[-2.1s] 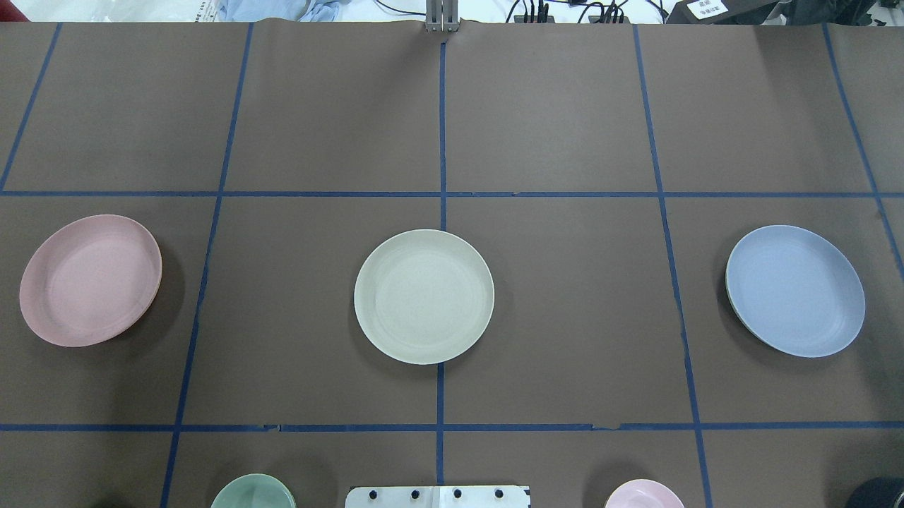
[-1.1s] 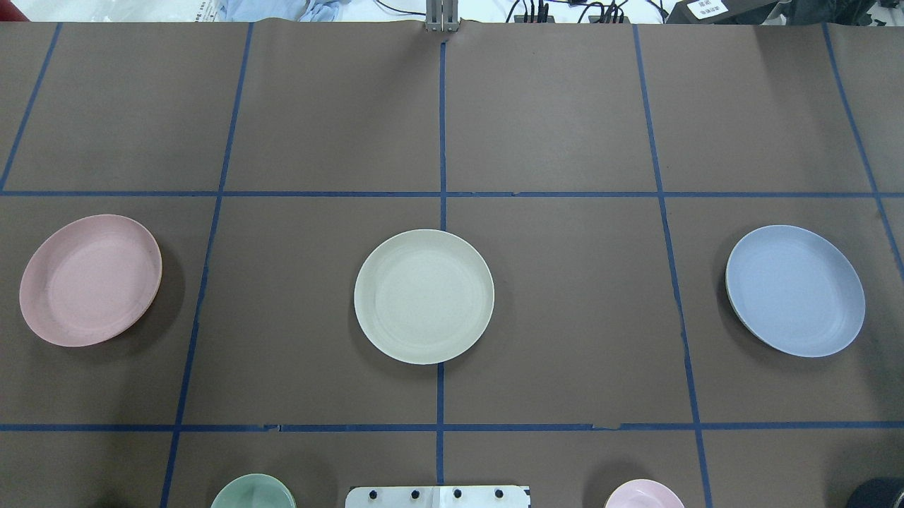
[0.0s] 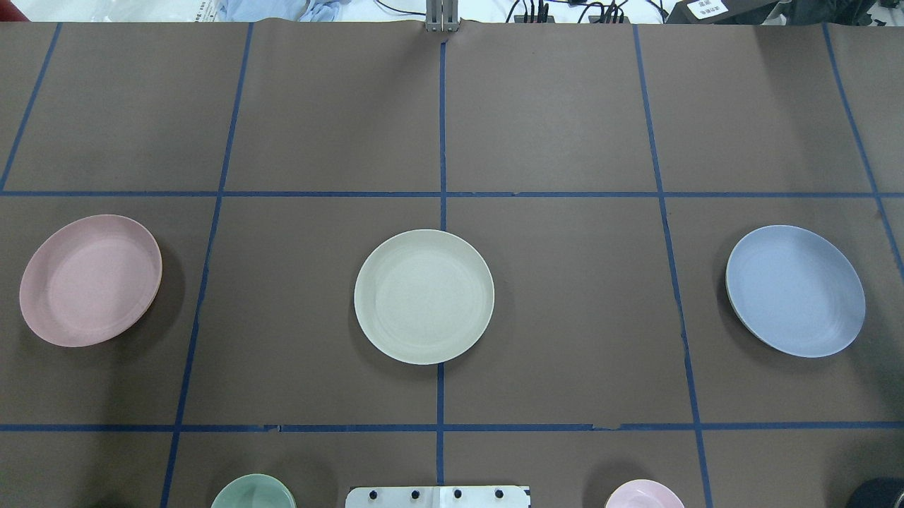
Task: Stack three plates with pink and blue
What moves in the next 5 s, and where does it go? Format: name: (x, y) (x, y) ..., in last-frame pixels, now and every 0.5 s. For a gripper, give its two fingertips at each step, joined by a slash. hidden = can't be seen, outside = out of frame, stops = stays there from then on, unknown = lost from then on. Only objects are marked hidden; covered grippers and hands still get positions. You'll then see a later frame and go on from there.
pink plate: (90, 279) (90, 279) (90, 279) (90, 279) (95, 281) (137, 269) (187, 254) (274, 264) (389, 290) (418, 294) (422, 295)
robot's left gripper: outside outside/(1, 252) (10, 261)/(46, 271) (19, 271)/(53, 279) (33, 276)/(51, 279) (48, 274)/(50, 274) (97, 239)/(99, 239) (238, 270)/(240, 270) (327, 292)/(330, 292) (343, 296)/(347, 295) (326, 286)/(365, 279)
robot's right gripper: (903, 215)/outside (894, 218)/outside (889, 219)/outside (888, 218)/outside (886, 218)/outside (886, 217)/outside (884, 214)/outside (882, 211)/outside (881, 210)/outside (881, 211)/outside (874, 216)/outside

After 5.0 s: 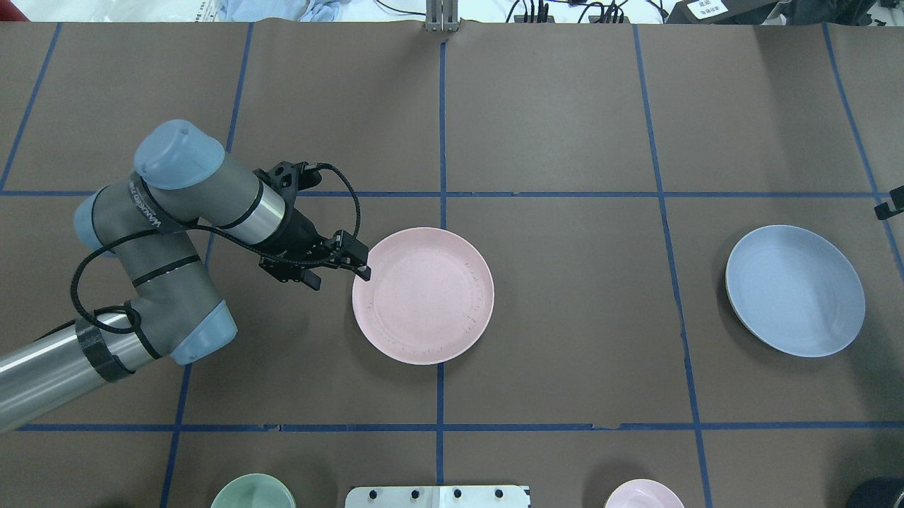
blue plate: (795, 291) (795, 291) (795, 291) (794, 290) (788, 287) (782, 283) (723, 266) (641, 243) (526, 250) (489, 263) (452, 277)
robot's left gripper: (325, 284)/(365, 277) (302, 239)/(347, 228) (300, 234)/(345, 222) (299, 234)/(344, 222) (298, 232)/(343, 220) (290, 235)/(335, 223) (287, 236)/(332, 224) (275, 217)/(320, 203) (253, 199)/(297, 183) stops
robot's right gripper: (873, 217)/outside (845, 248)/(889, 244) (834, 266)/(875, 259) (834, 271)/(865, 265) (827, 272)/(848, 267) (830, 268)/(832, 267) (806, 254)/(808, 253) (724, 233)/(726, 233) (575, 260)/(577, 261) (500, 296)/(503, 297) (486, 297)/(488, 297)

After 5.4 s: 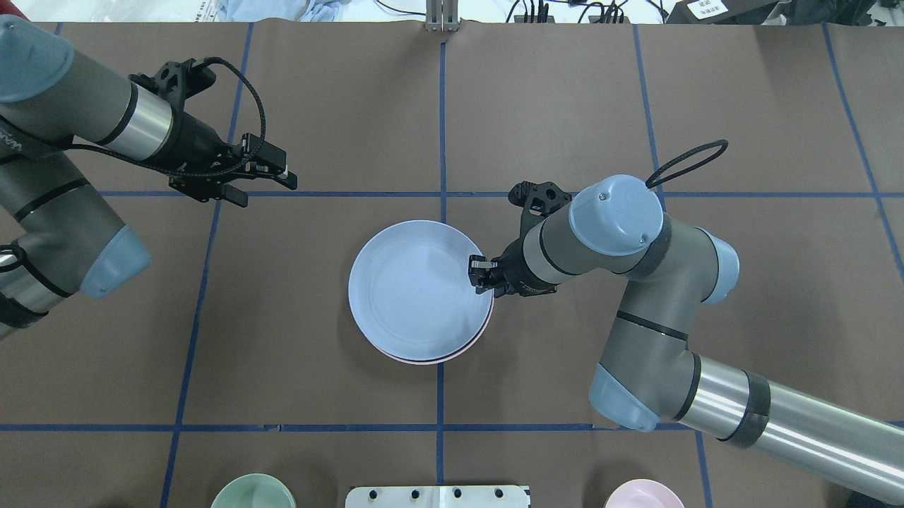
robot's left gripper: (249, 200)/(293, 184) (236, 201)/(279, 189) (123, 190)/(165, 191) outside/(31, 172) outside outside outside outside outside stops
robot's right gripper: (479, 290)/(491, 293) (500, 264)/(548, 276) (623, 230)/(672, 238) (778, 202)/(828, 204) outside outside outside outside outside stops

